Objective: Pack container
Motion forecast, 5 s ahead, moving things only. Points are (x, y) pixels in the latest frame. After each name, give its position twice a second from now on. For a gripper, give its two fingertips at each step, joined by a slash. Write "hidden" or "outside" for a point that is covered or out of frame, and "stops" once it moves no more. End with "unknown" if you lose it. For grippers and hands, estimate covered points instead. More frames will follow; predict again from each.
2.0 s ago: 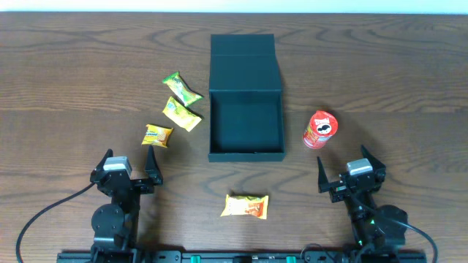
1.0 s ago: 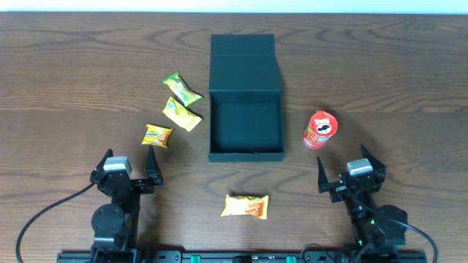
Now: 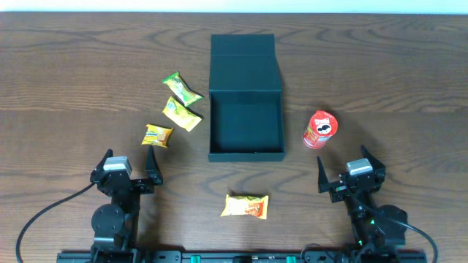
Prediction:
red Pringles can: (320, 130) (320, 130) (320, 130) (320, 130) (320, 130) (317, 129) (309, 128) (301, 103) (279, 91) (249, 97) (238, 109)
left gripper: (110, 149)/(151, 145) (105, 143)/(148, 140) (65, 95)/(132, 95) (67, 70)/(137, 72) (113, 81)/(161, 81) (140, 86)/(175, 86) stops
right gripper: (319, 156)/(362, 145) (321, 151)/(366, 141) (347, 104)/(406, 98) (348, 88)/(408, 89) (323, 110)/(368, 117) (306, 121)/(339, 133) (303, 116)/(328, 130) (299, 91)/(320, 108) (282, 76)/(300, 97) (257, 79)/(273, 102) (246, 89)/(263, 113)

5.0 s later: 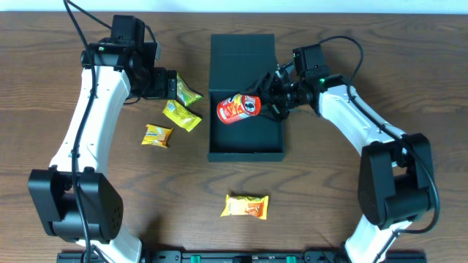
red Pringles can: (238, 109) (242, 109) (238, 109) (238, 106) (250, 107) (244, 107) (235, 112) (235, 112) (235, 112) (235, 112) (242, 112)
dark green box with hinged lid: (246, 99) (246, 99) (246, 99) (246, 99) (255, 99) stops
right gripper: (246, 89)/(263, 113) (245, 92)/(263, 116) (241, 94)/(260, 113) (241, 91)/(260, 113) (252, 87)/(270, 112) (259, 78)/(274, 102) (265, 90)/(276, 104) (254, 101)/(266, 111) (250, 104)/(263, 112) (246, 104)/(259, 112) (251, 104)/(262, 110)

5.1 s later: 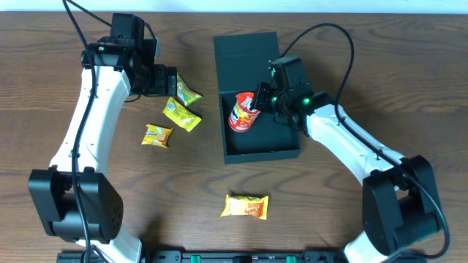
red Pringles can: (244, 112) (257, 113) (260, 113) (262, 113) (269, 111) (271, 110) (272, 110) (272, 110) stops
right gripper: (252, 104)/(263, 110) (264, 106)/(275, 110) (254, 97)/(265, 101) (236, 113)/(248, 115) (239, 110)/(250, 112) (244, 111)/(256, 113) (251, 113)/(263, 115) (257, 115)/(269, 117) (257, 111)/(269, 113) (245, 100)/(257, 102) (231, 94)/(243, 95)

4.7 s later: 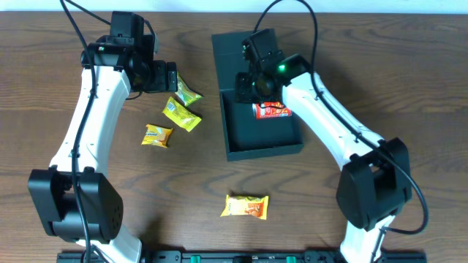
left gripper: (140, 77)/(175, 77) (140, 77)/(175, 77) (140, 77)/(174, 77) (139, 77)/(173, 77) (139, 77)/(173, 77) (139, 77)/(173, 77) (145, 77)/(177, 68) (157, 84)/(186, 68) (169, 95)/(197, 77) (170, 98)/(196, 80) (174, 94)/(192, 82)
right gripper: (237, 94)/(249, 95) (228, 94)/(239, 95) (223, 93)/(235, 95) (222, 92)/(233, 94) (220, 92)/(231, 94) (218, 91)/(230, 94) (270, 73)/(297, 80) (303, 65)/(338, 74) (303, 69)/(339, 77) stops

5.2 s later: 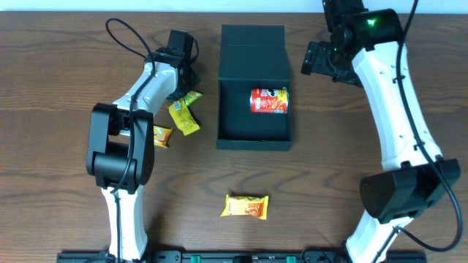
green snack packet: (184, 88) (196, 93) (209, 98) (222, 103) (238, 106) (242, 109) (242, 113) stops
left gripper: (175, 92)/(190, 83) (189, 93)/(204, 88) (202, 95)/(218, 94) (215, 97)/(231, 100) (232, 101)/(247, 105) (234, 102)/(251, 107) (233, 103)/(253, 108) (225, 104)/(249, 107) (192, 113)/(224, 103) (176, 127)/(208, 113) (172, 129)/(206, 110)

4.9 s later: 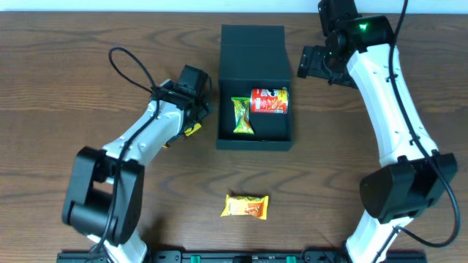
long yellow snack packet: (184, 117) (184, 117) (183, 117) (182, 117) (181, 117) hidden hidden hidden hidden (231, 117) (231, 117)
left gripper: (172, 128)/(207, 110) (172, 133)/(204, 112) (173, 132)/(200, 113) (175, 128)/(196, 114) (179, 122)/(195, 115) (194, 116)/(211, 114) (210, 113)/(226, 115) (220, 112)/(235, 116) (225, 114)/(239, 117) (223, 114)/(244, 117) (212, 116)/(236, 122)

